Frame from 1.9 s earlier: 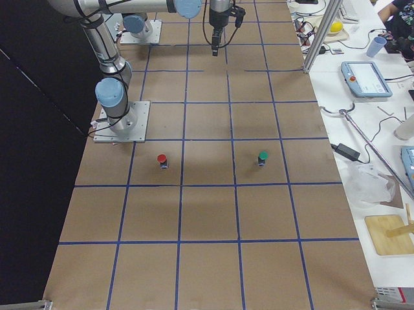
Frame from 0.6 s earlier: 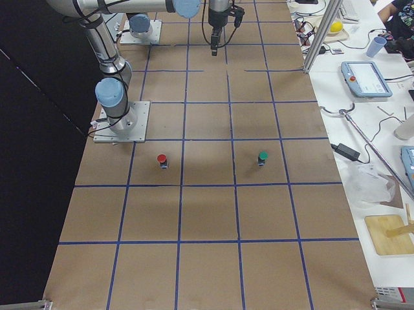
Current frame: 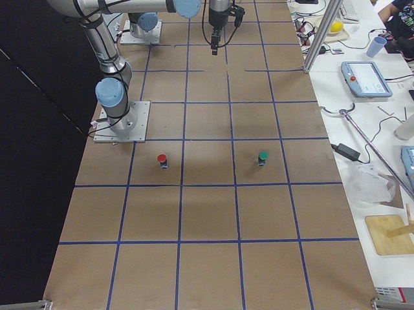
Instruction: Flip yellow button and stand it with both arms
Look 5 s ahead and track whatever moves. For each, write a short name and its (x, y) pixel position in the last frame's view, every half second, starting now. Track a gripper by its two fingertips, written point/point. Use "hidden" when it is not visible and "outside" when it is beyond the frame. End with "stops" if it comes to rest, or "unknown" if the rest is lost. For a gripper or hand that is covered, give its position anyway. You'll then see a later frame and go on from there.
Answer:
robot's left gripper: outside outside/(209, 1) (208, 2)/(212, 8) (209, 4)/(213, 10) (210, 7)/(212, 9) (213, 6)/(215, 8) (219, 11)/(221, 12) (223, 22)/(226, 21) (225, 27)/(230, 25) (225, 24)/(231, 22) (228, 24)/(235, 22)
robot's right gripper: (218, 42)/(214, 54) (218, 41)/(214, 54) (216, 42)/(213, 55) (214, 44)/(211, 56) (214, 45)/(211, 58) (216, 45)/(211, 58) (218, 41)/(209, 53) (223, 36)/(209, 46) (232, 32)/(215, 41) (237, 30)/(220, 37) (242, 29)/(223, 35)

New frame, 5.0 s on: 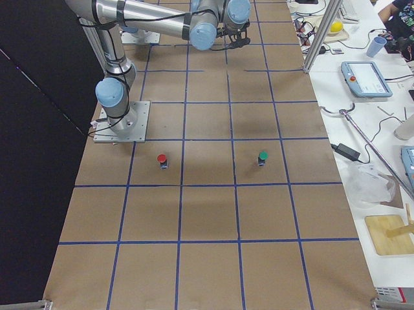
yellow push button: hidden hidden hidden hidden hidden hidden hidden (227, 33) (229, 41) (232, 56) hidden
robot's left gripper: (228, 24)/(235, 22) (226, 23)/(232, 22) (224, 22)/(231, 21) (225, 21)/(232, 20) (225, 21)/(232, 20) (225, 21)/(232, 20) (223, 21)/(235, 19) (219, 18)/(238, 15) (223, 13)/(242, 7) (232, 18)/(249, 10) (232, 22)/(245, 18)
robot's right gripper: (242, 29)/(223, 35) (243, 30)/(224, 35) (241, 30)/(223, 34) (236, 28)/(219, 31) (232, 30)/(215, 33) (231, 31)/(217, 33) (229, 31)/(220, 32) (228, 31)/(221, 33) (232, 40)/(224, 42) (233, 55)/(228, 62) (236, 70)/(236, 79)

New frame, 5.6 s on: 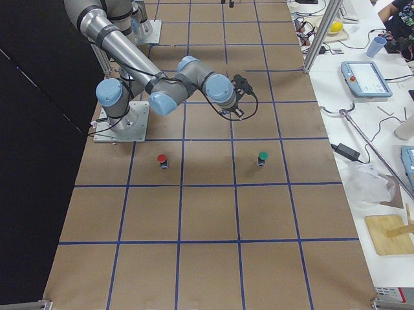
yellow push button: hidden hidden hidden (227, 141) (225, 147) (224, 150) (223, 150) (220, 152) (218, 155) (216, 156) (213, 156)
robot's left gripper: (224, 5)/(232, 8) outside outside outside outside stops
robot's right gripper: (231, 103)/(236, 109) (230, 116)/(238, 119) (228, 129)/(236, 132) (225, 140)/(232, 143) (220, 146)/(228, 149) (221, 147)/(228, 150) (220, 146)/(227, 149) (219, 150)/(226, 153) (218, 150)/(225, 153) (214, 148)/(227, 154) (212, 144)/(228, 154)

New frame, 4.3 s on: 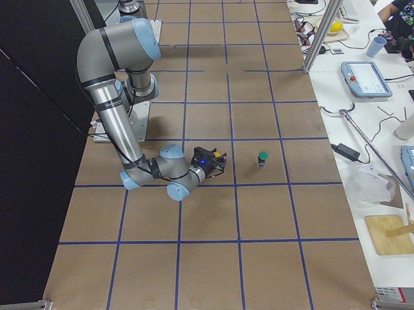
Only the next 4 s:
robot's right gripper: (216, 149)/(225, 153) (211, 146)/(227, 155) (215, 136)/(231, 147) (228, 103)/(239, 121) (240, 74)/(244, 93) (237, 58)/(235, 73) (221, 46)/(218, 59) (216, 49)/(213, 61) (216, 51)/(213, 63)

